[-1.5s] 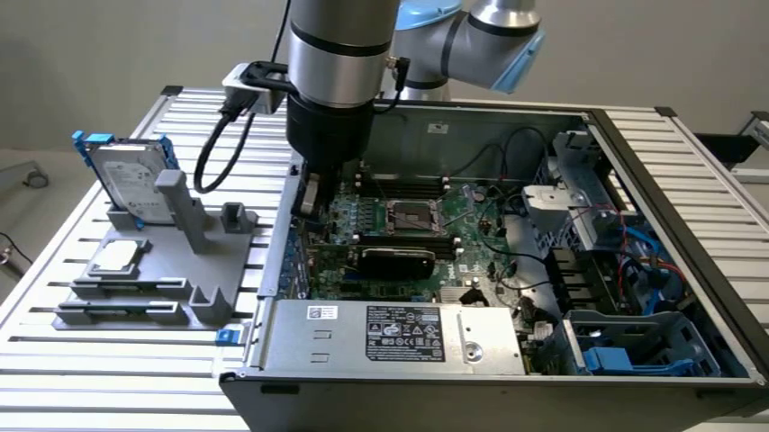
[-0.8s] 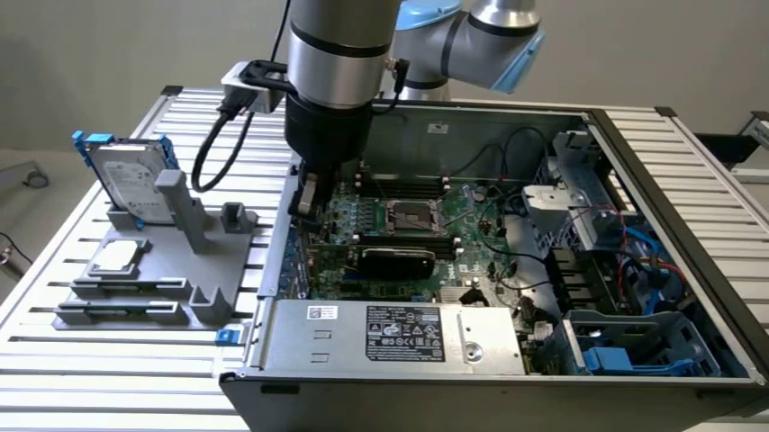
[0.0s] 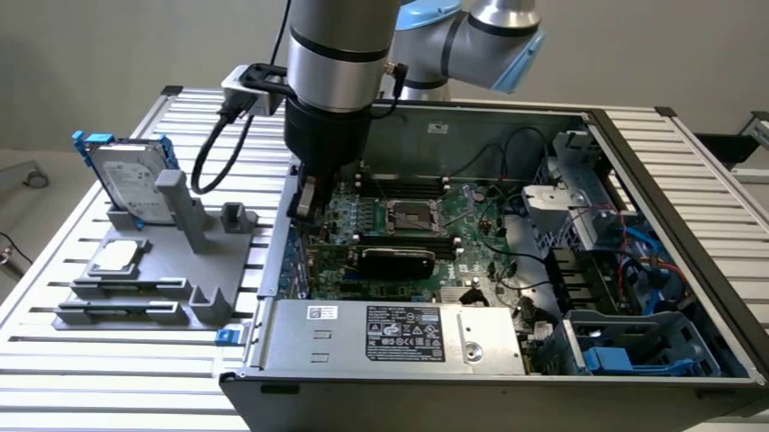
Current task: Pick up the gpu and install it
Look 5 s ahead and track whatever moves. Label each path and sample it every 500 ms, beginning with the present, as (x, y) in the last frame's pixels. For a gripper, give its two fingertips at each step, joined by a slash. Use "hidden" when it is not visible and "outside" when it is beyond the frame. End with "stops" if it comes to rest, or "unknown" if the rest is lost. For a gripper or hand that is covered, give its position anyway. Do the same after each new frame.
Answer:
gripper: (312, 230)/(312, 230) (312, 231)/(312, 231) (312, 230)/(312, 231) (314, 228)/(314, 228) (320, 228)/(320, 228) (329, 227)/(329, 228) (340, 227)/(340, 227) (351, 226)/(351, 227) (362, 226)/(362, 227) (369, 225)/(369, 225) (369, 225)/(369, 225)

